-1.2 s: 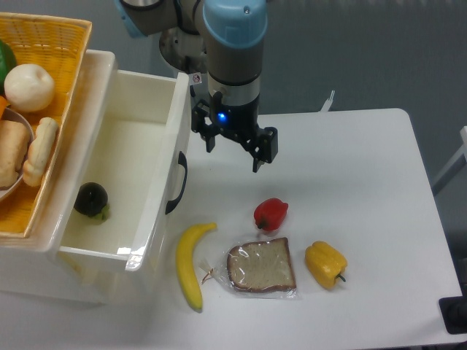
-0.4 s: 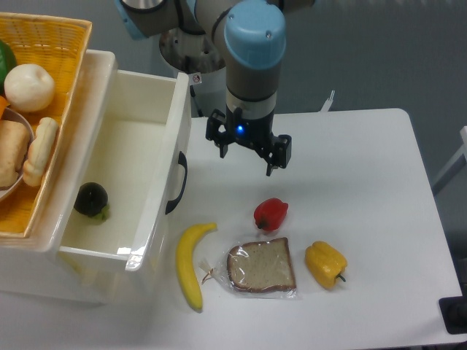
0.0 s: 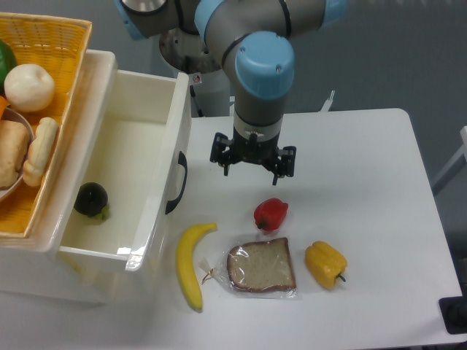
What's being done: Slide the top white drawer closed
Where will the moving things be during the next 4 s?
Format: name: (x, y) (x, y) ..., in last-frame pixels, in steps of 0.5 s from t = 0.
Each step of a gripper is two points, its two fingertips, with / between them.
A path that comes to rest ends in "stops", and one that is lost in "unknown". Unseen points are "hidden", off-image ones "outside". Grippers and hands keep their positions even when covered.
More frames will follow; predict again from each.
top white drawer: (127, 171) (127, 171) (127, 171) (123, 169) (110, 167) (94, 164) (86, 163) stops
dark round mangosteen: (91, 201) (91, 201) (91, 201) (88, 200) (78, 199) hidden hidden hidden hidden
gripper: (273, 180)/(228, 173) (268, 185)/(225, 180) (247, 194)/(207, 187) (236, 198)/(196, 190) (222, 197)/(181, 188) (197, 199)/(156, 186) (189, 200)/(149, 186) (186, 200)/(145, 186) (208, 202)/(167, 189)

